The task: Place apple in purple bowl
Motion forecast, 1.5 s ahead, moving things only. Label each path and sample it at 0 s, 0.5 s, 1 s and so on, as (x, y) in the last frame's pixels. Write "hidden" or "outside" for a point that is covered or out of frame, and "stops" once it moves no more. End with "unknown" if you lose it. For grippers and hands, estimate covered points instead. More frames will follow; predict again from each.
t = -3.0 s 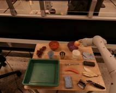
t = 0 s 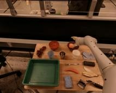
orange-red apple: (71, 46) (73, 47) stops

